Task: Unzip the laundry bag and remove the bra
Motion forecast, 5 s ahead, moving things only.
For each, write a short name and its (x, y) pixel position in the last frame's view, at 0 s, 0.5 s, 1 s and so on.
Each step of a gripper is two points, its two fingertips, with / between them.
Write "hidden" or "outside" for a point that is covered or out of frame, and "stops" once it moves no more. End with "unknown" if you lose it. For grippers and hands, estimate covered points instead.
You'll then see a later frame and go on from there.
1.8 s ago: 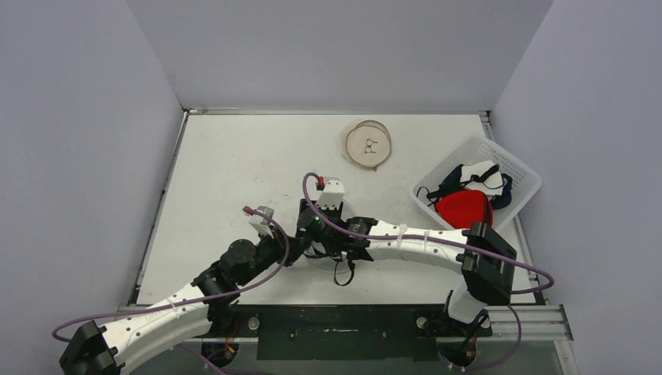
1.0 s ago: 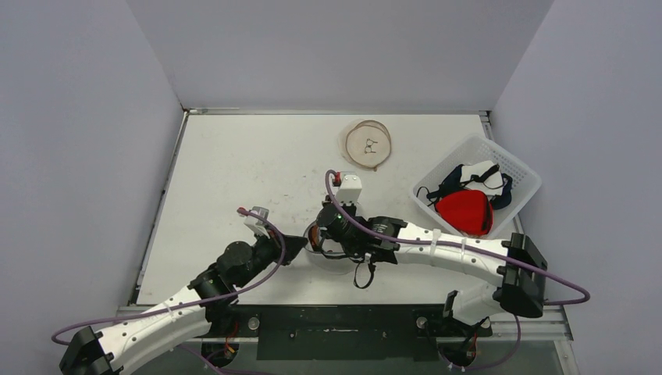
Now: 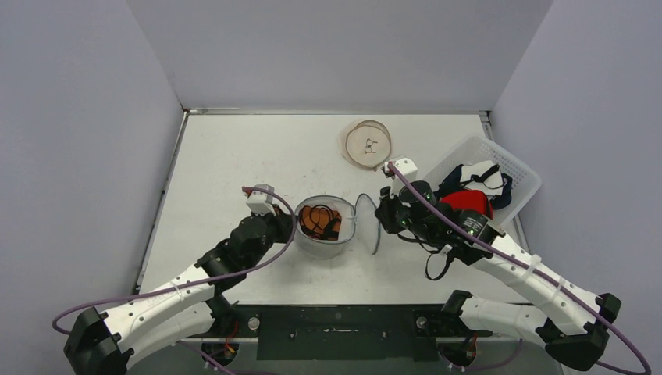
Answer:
white mesh laundry bag: (336, 227) (343, 227) (345, 227) (343, 229) (342, 233) (342, 234) (342, 234) (347, 242) (348, 239) (361, 231) (360, 231)
orange bra with black straps: (320, 222) (320, 221) (320, 221) (317, 227) (315, 235) (315, 237) (315, 239) (320, 242) (322, 237) (336, 221) (335, 221)
robot's left gripper: (295, 215)/(296, 215) (296, 216)/(297, 216) (296, 219)/(299, 219) (294, 225)/(300, 225) (294, 239)/(297, 239) (292, 241)/(294, 241) (294, 242)/(295, 242) (300, 244)/(301, 244) (300, 240)/(301, 240) (312, 216)/(316, 215) (303, 234)/(318, 228)
robot's right gripper: (377, 212)/(380, 211) (383, 215)/(407, 209) (359, 229)/(381, 224) (337, 232)/(356, 232) (332, 277)/(348, 269) (312, 233)/(328, 225) (331, 256)/(342, 248) (332, 267)/(345, 257) (320, 245)/(337, 232) (335, 256)/(351, 244) (328, 253)/(344, 242)

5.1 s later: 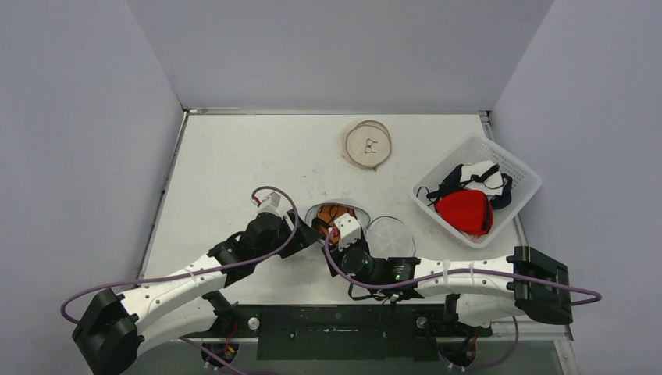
robot's right gripper: (327, 253)/(344, 242) (328, 250)/(347, 238) (332, 240)/(347, 231) (337, 252)/(353, 240) (326, 252)/(342, 238) (334, 245)/(344, 238) (338, 236)/(343, 233) (326, 243)/(344, 230) (337, 233)/(343, 230) (337, 232)/(342, 229) (346, 242)/(350, 240)

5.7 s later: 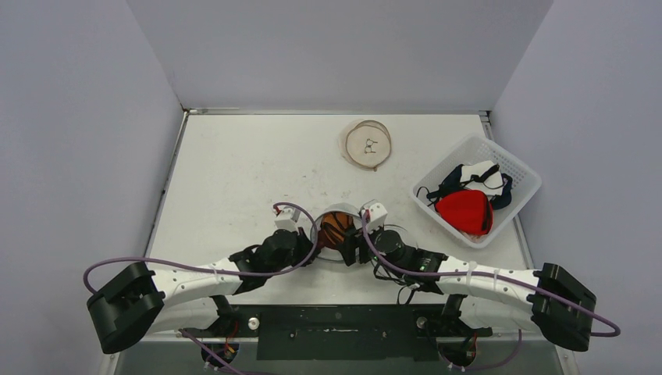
orange bra with black straps: (336, 229) (336, 228) (335, 228) (334, 226) (337, 216) (351, 191) (362, 191) (440, 163) (491, 164) (493, 164) (502, 152)
robot's left gripper: (318, 248)/(319, 248) (318, 249)/(320, 249) (318, 248)/(320, 248) (319, 238)/(320, 238) (314, 236)/(316, 236) (298, 234)/(313, 231) (286, 216)/(307, 205) (284, 226)/(305, 217) (281, 235)/(304, 227) (282, 241)/(304, 234) (282, 242)/(304, 234)
robot's right gripper: (338, 245)/(357, 234) (334, 247)/(353, 234) (343, 241)/(346, 238) (336, 240)/(339, 237) (341, 229)/(344, 226) (355, 206)/(358, 203) (363, 211)/(367, 208) (418, 171)/(422, 171) (473, 160)/(477, 162) (474, 172)/(477, 173) (484, 147)/(487, 149)

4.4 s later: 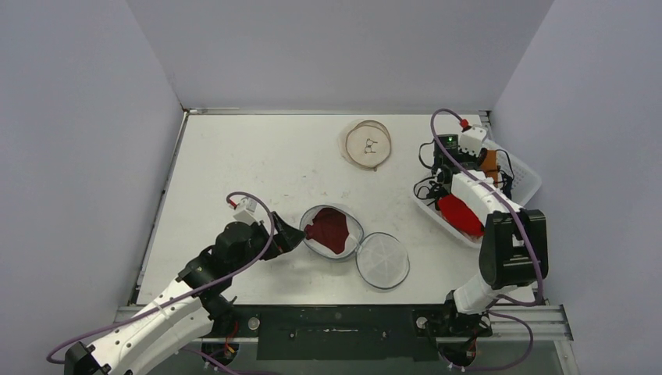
white mesh laundry bag: (354, 246) (354, 246) (354, 246) (354, 246) (354, 246) (354, 246) (354, 246) (353, 246) (353, 247) (362, 256) (364, 260)
orange bra with black straps: (490, 167) (503, 151) (498, 157) (487, 158) (476, 163) stops
maroon bra: (327, 230) (327, 230) (327, 230) (327, 230) (327, 230) (327, 230) (327, 230) (327, 230) (328, 230) (333, 243) (336, 246)
robot's left gripper: (282, 240)/(304, 233) (282, 241)/(304, 234) (283, 242)/(305, 234) (280, 244)/(303, 236) (276, 244)/(299, 236) (270, 242)/(294, 233) (278, 235)/(300, 230) (293, 230)/(309, 227) (305, 228)/(307, 228) (298, 237)/(316, 236) (304, 215)/(325, 218)
robot's right gripper: (471, 173)/(474, 174) (482, 153)/(485, 155) (477, 164)/(480, 165) (465, 171)/(476, 174) (459, 150)/(487, 161) (420, 117)/(452, 130) (341, 235)/(368, 221) (346, 241)/(374, 233) (321, 244)/(346, 232) (333, 255)/(351, 244) (340, 264)/(356, 251)

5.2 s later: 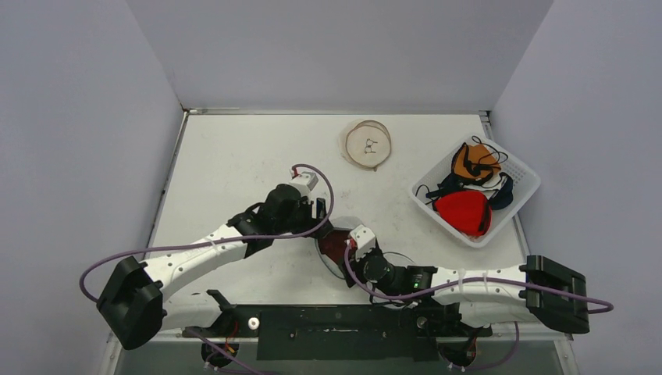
white mesh laundry bag: (365, 261) (364, 258) (358, 256) (351, 253) (342, 248) (335, 244) (334, 245) (336, 246) (339, 246) (337, 244) (335, 241)
maroon bra: (337, 248) (337, 242) (331, 242) (324, 242) (313, 244) (302, 245) (303, 249) (306, 252) (305, 249) stops
robot's left gripper: (313, 221)/(331, 226) (305, 213)/(330, 226) (309, 214)/(327, 226) (316, 225)/(317, 226) (304, 221)/(306, 222) (286, 231)/(288, 231) (275, 243)/(277, 242) (283, 242)/(284, 242) (288, 239)/(289, 239) (287, 243)/(288, 243) (286, 245)/(287, 245)
robot's right gripper: (340, 265)/(356, 251) (341, 263)/(358, 249) (340, 266)/(357, 251) (341, 265)/(359, 249) (316, 243)/(334, 231) (304, 249)/(319, 241) (317, 257)/(331, 249) (318, 257)/(337, 244) (304, 264)/(316, 252) (308, 274)/(320, 260) (301, 260)/(316, 246)

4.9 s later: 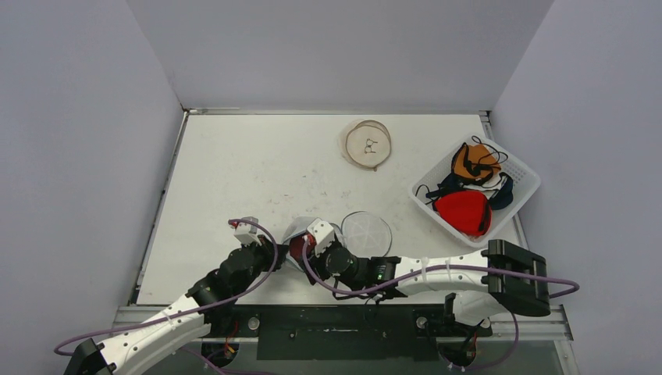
robot's left gripper: (286, 245)/(287, 245) (286, 245)/(287, 245) (286, 245)/(287, 245) (280, 250)/(294, 248) (283, 258)/(284, 258) (283, 258)/(284, 258) (283, 257)/(285, 257) (284, 257)/(285, 256) (285, 256)/(286, 256) (289, 256)/(290, 256) (290, 254)/(292, 254)
robot's right gripper: (301, 261)/(316, 246) (297, 258)/(310, 246) (294, 262)/(298, 258) (296, 261)/(298, 259) (302, 260)/(303, 258) (290, 269)/(305, 254) (288, 264)/(297, 256) (295, 258)/(298, 256) (319, 240)/(322, 239) (324, 238)/(326, 236) (300, 256)/(319, 237)

